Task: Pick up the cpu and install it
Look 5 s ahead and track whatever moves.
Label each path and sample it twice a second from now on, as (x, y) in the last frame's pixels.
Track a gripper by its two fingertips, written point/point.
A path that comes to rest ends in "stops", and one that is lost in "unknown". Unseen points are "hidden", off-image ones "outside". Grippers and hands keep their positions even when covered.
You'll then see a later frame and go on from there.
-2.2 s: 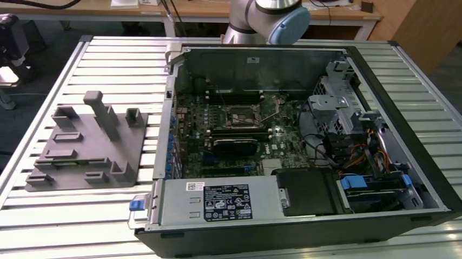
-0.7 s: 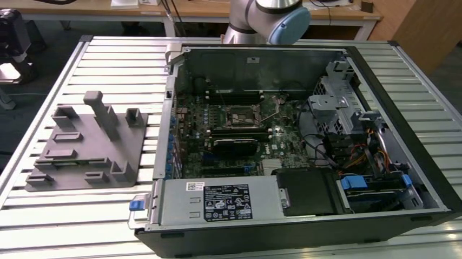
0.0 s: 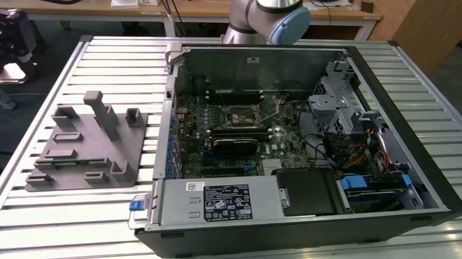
silver CPU chip: (12, 73) (16, 73) (20, 73) (24, 73) (28, 73) (32, 73) (36, 73) (41, 73) (45, 73) (50, 73) (55, 73)
black robot gripper: (0, 75)/(31, 77) (3, 75)/(35, 77) (6, 75)/(39, 77) (10, 75)/(43, 77) (14, 75)/(47, 77) (18, 75)/(51, 77) (22, 75)/(55, 77) (27, 75)/(60, 77) (32, 75)/(65, 77) (36, 75)/(69, 77) (40, 75)/(74, 77)

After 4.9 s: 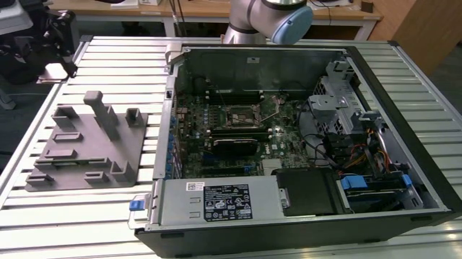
silver CPU chip: (54, 73) (58, 73) (62, 73) (66, 73) (70, 73) (74, 73) (79, 73) (83, 73) (87, 73) (91, 73) (96, 73)
black robot gripper: (40, 75)/(73, 77) (44, 75)/(77, 77) (48, 74)/(80, 77) (52, 74)/(84, 77) (56, 74)/(88, 77) (60, 74)/(92, 77) (64, 74)/(96, 77) (68, 74)/(100, 77) (73, 74)/(104, 77) (78, 74)/(109, 77) (82, 74)/(114, 77)

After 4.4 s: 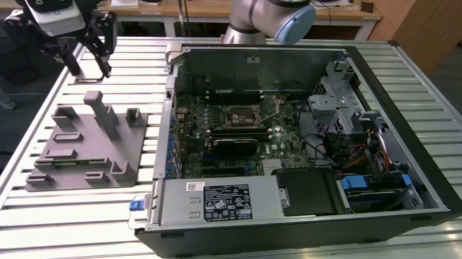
silver CPU chip: (90, 73) (95, 73) (100, 73) (104, 73) (108, 73) (113, 73) (118, 73) (122, 73) (127, 73) (131, 73) (137, 73)
black robot gripper: (77, 74)/(108, 77) (81, 74)/(113, 77) (86, 74)/(117, 77) (90, 74)/(121, 77) (95, 74)/(125, 77) (99, 74)/(130, 77) (104, 74)/(134, 77) (109, 74)/(138, 77) (114, 74)/(143, 77) (118, 74)/(147, 77) (124, 74)/(153, 77)

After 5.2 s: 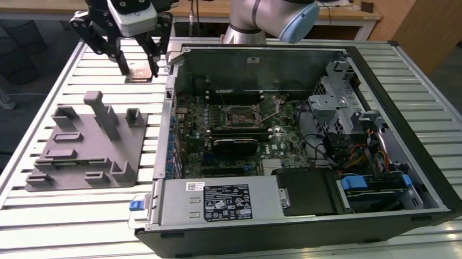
silver CPU chip: (139, 73) (145, 73) (151, 73) (156, 73) (162, 73) (167, 73) (173, 73) (180, 72) (187, 72) (194, 72) (201, 72)
black robot gripper: (126, 74)/(156, 77) (132, 74)/(161, 77) (137, 74)/(167, 77) (143, 74)/(172, 77) (148, 74)/(177, 77) (154, 74)/(183, 77) (160, 74)/(188, 77) (167, 74)/(195, 77) (174, 74)/(202, 77) (181, 74)/(210, 76) (188, 73)/(217, 76)

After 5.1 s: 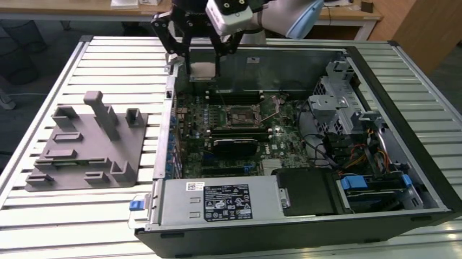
silver CPU chip: (203, 72) (212, 70) (220, 68) (229, 66) (238, 63) (243, 62) stops
black robot gripper: (189, 73)/(218, 76) (198, 71)/(226, 74) (207, 69)/(235, 72) (216, 67)/(243, 69) (225, 65)/(251, 67) (229, 63)/(256, 66) (231, 63)/(258, 65) (231, 63)/(258, 65) (231, 63)/(258, 67) stops

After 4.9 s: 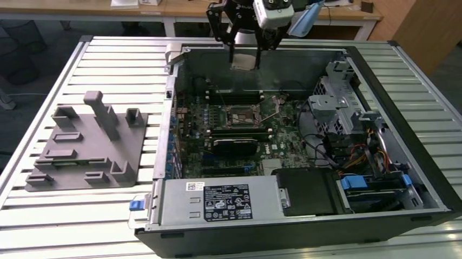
black robot gripper: (231, 62)/(258, 69) (232, 62)/(257, 70) (232, 62)/(257, 71) (232, 62)/(256, 72) (233, 62)/(255, 73) (234, 62)/(254, 75) (234, 62)/(253, 76) (235, 62)/(252, 77) (236, 62)/(251, 79) stops

